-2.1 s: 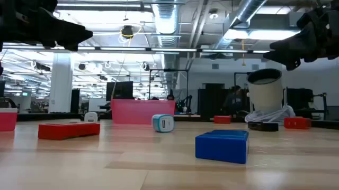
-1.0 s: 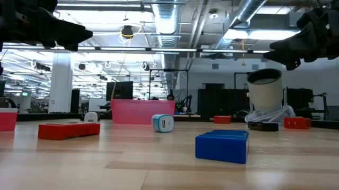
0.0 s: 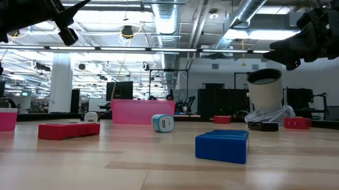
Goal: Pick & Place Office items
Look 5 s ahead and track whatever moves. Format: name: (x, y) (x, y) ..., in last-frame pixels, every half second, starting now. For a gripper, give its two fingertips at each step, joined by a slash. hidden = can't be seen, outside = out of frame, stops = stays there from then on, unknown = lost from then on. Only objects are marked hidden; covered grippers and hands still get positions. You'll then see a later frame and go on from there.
robot's left gripper: outside (99, 15)/(96, 2) (110, 44)/(110, 32) (115, 7)/outside outside outside outside outside outside stops
robot's right gripper: (269, 47)/(263, 55) (266, 30)/(261, 39) outside/(268, 15) outside/(269, 10) outside outside (240, 52)/(258, 56) (259, 94)/(283, 96) (282, 103)/(307, 103) (288, 120)/(314, 124) (273, 108)/(295, 113)

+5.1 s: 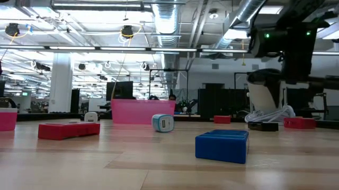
robot's right gripper: (278, 108)/(300, 112) (287, 113)/(310, 116) (288, 118)/(310, 121) (270, 119)/(291, 125) (229, 79)/(245, 90) (271, 93)/(292, 97) (267, 91)/(287, 95) (280, 97)/(302, 100) (287, 101)/(309, 102) (283, 109)/(307, 110) (276, 106)/(310, 110)

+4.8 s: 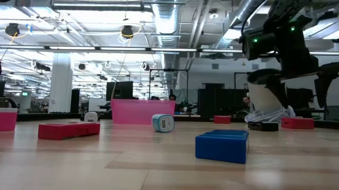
robot's right gripper: (286, 108)/(320, 108) (276, 114)/(307, 117) (281, 123)/(316, 124) (281, 120)/(319, 120) (283, 120)/(318, 121) (285, 126)/(323, 127) (284, 127)/(322, 129) (284, 128)/(318, 130) (287, 128)/(314, 130) (286, 129)/(315, 131) (278, 128)/(309, 131)

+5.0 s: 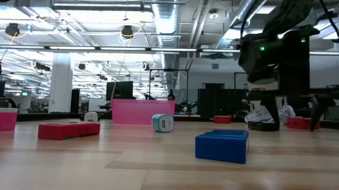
red rectangular adapter: (304, 123) (304, 123) (304, 123) (308, 123) (306, 123) (299, 123) (296, 122) (296, 122) (294, 122) (269, 122) (262, 122)
robot's right gripper: (278, 128)/(309, 131) (273, 120)/(298, 123) (282, 121)/(308, 123) (288, 119)/(316, 119) (292, 127)/(319, 129) (275, 117)/(298, 121) (280, 110)/(304, 111) (291, 116)/(307, 117) (294, 119)/(303, 120) (258, 112)/(265, 115) (227, 68)/(233, 72)

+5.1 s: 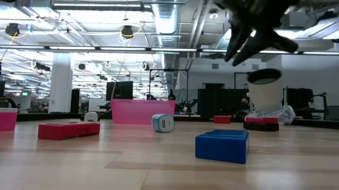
red rectangular adapter: (262, 122) (262, 122) (262, 122) (262, 122) (262, 122) (263, 122) (257, 116) (213, 86) (181, 72) (169, 83) (156, 94)
robot's right gripper: (227, 62)/(233, 66) (259, 43)/(265, 46) (269, 55)/(275, 57) (246, 93)/(266, 92) (243, 112)/(263, 112) (249, 125)/(270, 126) (255, 127)/(269, 128) (194, 69)/(206, 77) (163, 66)/(171, 72) (147, 87)/(153, 91) (152, 96)/(156, 97)

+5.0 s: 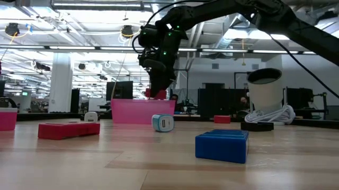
small red block: (222, 119) (222, 119) (222, 119) (222, 119) (222, 119) (222, 119) (222, 119) (219, 112) (215, 100) (211, 88) (171, 65)
robot's right gripper: (152, 96)/(156, 97) (152, 96)/(159, 97) (185, 82)/(194, 82) (204, 92)/(207, 89) (209, 105)/(211, 102) (225, 114)/(227, 111) (220, 116)/(223, 114) (225, 123)/(227, 121) (226, 123)/(228, 122) (211, 91)/(216, 92) (162, 58)/(169, 66)

